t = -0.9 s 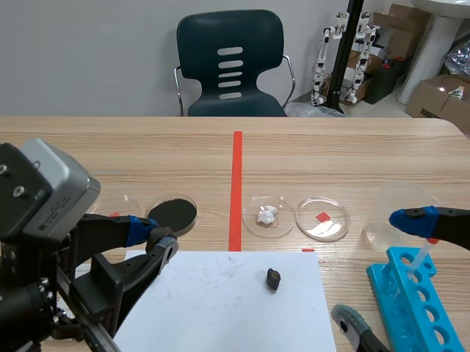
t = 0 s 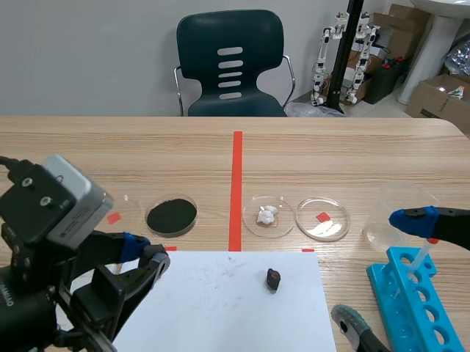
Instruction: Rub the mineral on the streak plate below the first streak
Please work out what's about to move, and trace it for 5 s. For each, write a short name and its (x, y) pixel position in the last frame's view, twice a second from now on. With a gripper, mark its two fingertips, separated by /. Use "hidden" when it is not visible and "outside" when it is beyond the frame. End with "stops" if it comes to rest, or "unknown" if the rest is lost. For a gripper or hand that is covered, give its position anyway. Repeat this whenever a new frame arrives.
robot's left gripper: (146, 250)/(156, 258) (110, 273)/(120, 278) (80, 290)/(91, 293) (70, 291)/(82, 293) (65, 304)/(77, 305) (69, 310)/(80, 311) (88, 304)/(98, 304) (58, 300)/(70, 300) (78, 306)/(89, 307) (67, 307)/(79, 307) (54, 308)/(66, 309)

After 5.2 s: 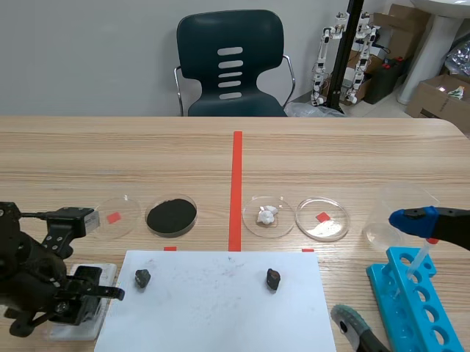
robot's left gripper: (84, 307)/(94, 308) (60, 306)/(72, 306) (20, 299)/(34, 299) (1, 284)/(15, 284) (56, 233)/(68, 236) (158, 227)/(169, 236) stops

